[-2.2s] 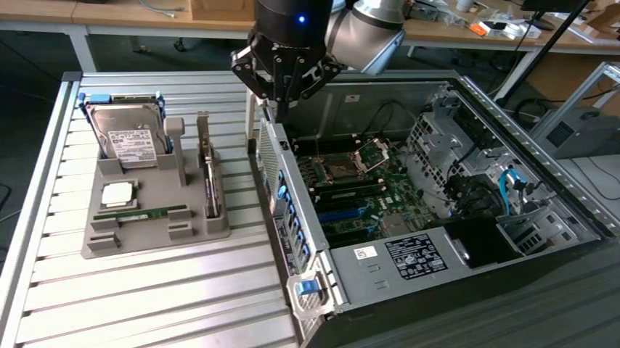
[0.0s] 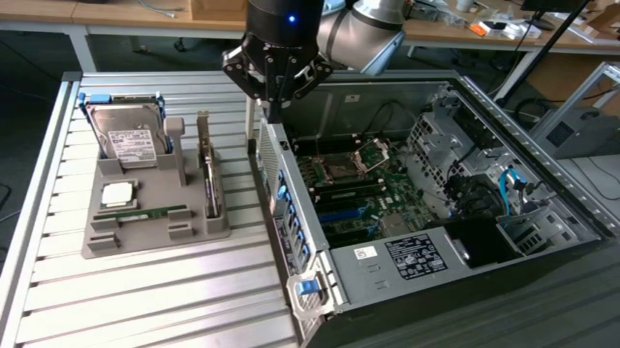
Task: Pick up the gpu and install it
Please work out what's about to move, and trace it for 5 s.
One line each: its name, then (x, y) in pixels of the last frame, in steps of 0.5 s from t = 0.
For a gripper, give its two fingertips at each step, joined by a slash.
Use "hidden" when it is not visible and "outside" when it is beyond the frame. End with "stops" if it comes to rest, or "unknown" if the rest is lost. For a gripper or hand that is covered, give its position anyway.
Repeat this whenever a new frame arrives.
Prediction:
gripper: (272, 117)/(272, 117) (271, 118)/(270, 118) (270, 118)/(269, 118) (268, 118)/(267, 118) (267, 118)/(266, 118) (265, 118)/(265, 118) (264, 118)/(264, 118) (263, 118)/(262, 118) stops

